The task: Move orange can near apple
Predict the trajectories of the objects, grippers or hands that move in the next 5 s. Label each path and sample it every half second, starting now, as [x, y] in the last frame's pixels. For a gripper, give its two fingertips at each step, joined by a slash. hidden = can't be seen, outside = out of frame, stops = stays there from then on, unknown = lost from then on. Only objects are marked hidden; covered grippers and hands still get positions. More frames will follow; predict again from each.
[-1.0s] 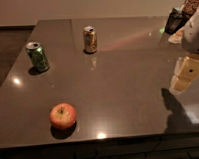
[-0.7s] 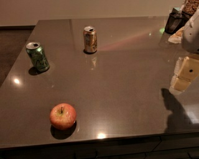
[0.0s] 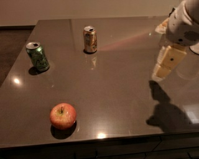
orange can: [90, 40] [90, 40] [90, 40] [90, 40] [90, 40] [90, 40] [90, 40] [90, 40] [89, 40] [91, 41] [94, 45]
robot gripper: [156, 79]/[156, 30] [133, 63]/[140, 21] [112, 51]/[124, 16] [102, 47]/[115, 18] [92, 44]/[106, 19] [85, 42]/[99, 20] [82, 43]/[96, 23] [82, 43]/[93, 27] [84, 41]/[89, 33] [87, 43]/[90, 33] [92, 48]/[93, 36]

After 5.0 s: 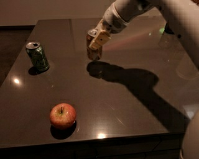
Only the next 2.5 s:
orange can: [94, 45] [94, 55] [90, 68] [84, 75] [79, 81] [77, 85]
robot gripper: [92, 48]/[93, 36] [94, 60]/[92, 43] [92, 74]/[84, 54] [87, 82]/[75, 63] [83, 88]/[69, 69] [81, 92]/[67, 73]

